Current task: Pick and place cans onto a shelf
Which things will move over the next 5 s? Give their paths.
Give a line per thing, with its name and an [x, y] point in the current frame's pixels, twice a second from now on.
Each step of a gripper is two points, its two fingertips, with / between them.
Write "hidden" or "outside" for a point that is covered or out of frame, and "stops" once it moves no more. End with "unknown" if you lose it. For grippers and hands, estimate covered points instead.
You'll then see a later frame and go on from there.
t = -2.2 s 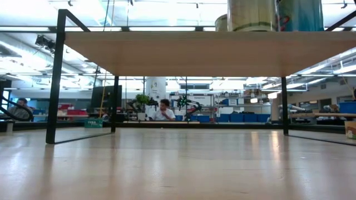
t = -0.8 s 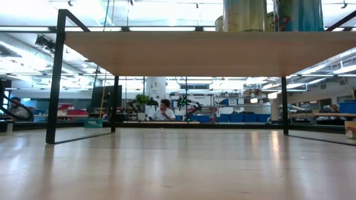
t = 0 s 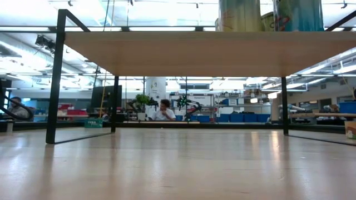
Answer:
yellow can: [240, 11] [247, 11] [254, 11] [254, 11] [255, 11] [251, 11] [245, 11] stops

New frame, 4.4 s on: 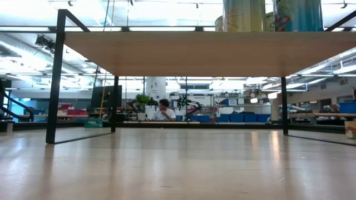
tomatoes can: hidden hidden hidden hidden hidden hidden [166, 2] [159, 1] [155, 2] [160, 6] [167, 11]

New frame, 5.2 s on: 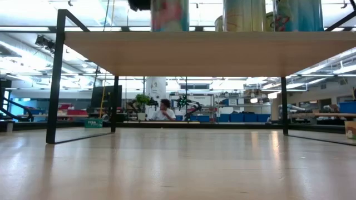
tomatoes can: [170, 12] [175, 18] [177, 18] [179, 19] [183, 22] [187, 24] stops
left gripper: [154, 7]/[161, 4] [147, 14]/[155, 14] [155, 25]/[161, 17] [160, 31]/[165, 19] outside outside outside outside outside outside outside

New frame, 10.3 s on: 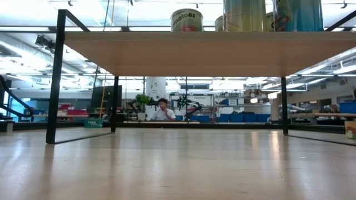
tomatoes can: hidden hidden hidden hidden [173, 5] [187, 9] [190, 8] stops

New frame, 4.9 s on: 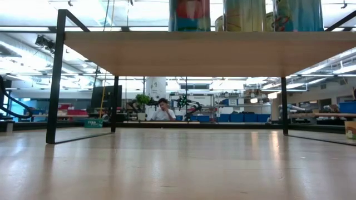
yellow can: [244, 11] [244, 11] [244, 11] [244, 11] [245, 11] [231, 12] stops
blue cherries can: [298, 11] [298, 11] [298, 11] [300, 11] [306, 11] [299, 13] [278, 12] [279, 12] [280, 12] [280, 12] [276, 12]
right gripper: outside outside outside outside outside outside outside outside outside [318, 6]/[308, 0] [308, 8]/[298, 0]

